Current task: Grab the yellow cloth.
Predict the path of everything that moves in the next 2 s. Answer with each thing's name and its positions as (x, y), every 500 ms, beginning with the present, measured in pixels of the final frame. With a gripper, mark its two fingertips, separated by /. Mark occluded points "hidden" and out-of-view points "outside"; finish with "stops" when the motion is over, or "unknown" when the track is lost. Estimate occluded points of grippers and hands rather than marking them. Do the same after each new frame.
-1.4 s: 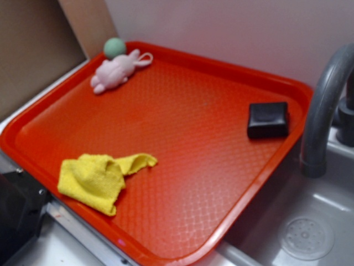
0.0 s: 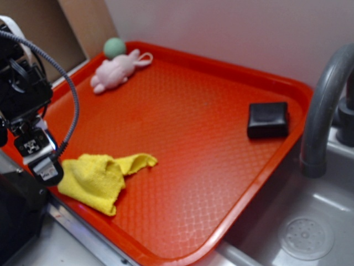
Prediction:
yellow cloth: (100, 179) (100, 179) (108, 181) (103, 170) (83, 126)
black robot gripper: (40, 161)/(55, 151) (40, 161)/(55, 151) (98, 192)/(106, 185) (85, 178)/(92, 172) (63, 131)/(70, 126)

